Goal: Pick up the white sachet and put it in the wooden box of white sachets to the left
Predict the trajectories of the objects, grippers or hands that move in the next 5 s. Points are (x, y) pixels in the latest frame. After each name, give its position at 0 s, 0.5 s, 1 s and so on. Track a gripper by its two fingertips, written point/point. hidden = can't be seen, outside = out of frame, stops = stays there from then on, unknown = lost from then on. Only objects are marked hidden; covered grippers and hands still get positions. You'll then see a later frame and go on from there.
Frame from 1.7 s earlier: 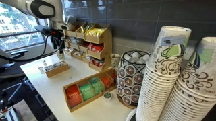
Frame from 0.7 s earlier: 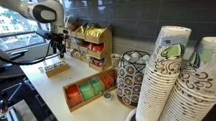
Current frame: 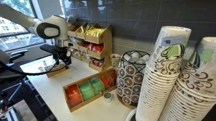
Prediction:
gripper: (67, 69)/(59, 65) (67, 69)/(58, 66) (70, 72)/(61, 68) (75, 74)/(66, 71) (77, 76)/(70, 73) (78, 77)/(71, 75) (77, 78)/(73, 77) (76, 78)/(74, 78) (76, 79)/(69, 77) (74, 79)/(71, 79) (74, 80)/(68, 78)

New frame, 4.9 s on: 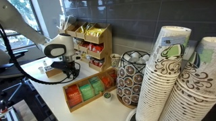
white sachet: (71, 78) (70, 77) (69, 76) (57, 72) (46, 68) (43, 67) (46, 67) (48, 68) stops
gripper: (74, 79)/(69, 78) (73, 79)/(70, 79) (71, 78)/(71, 78) (59, 71)/(58, 71) (44, 68)/(44, 68) (43, 66)/(43, 66) (49, 65)/(45, 64) (55, 64)/(45, 63) (59, 66)/(48, 65) (63, 66)/(53, 66) (65, 66)/(55, 66)

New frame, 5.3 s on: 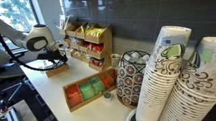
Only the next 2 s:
gripper: (65, 64)/(56, 65) (63, 65)/(53, 64) (62, 64)/(51, 62) (65, 53)/(54, 51) (63, 48)/(52, 45)

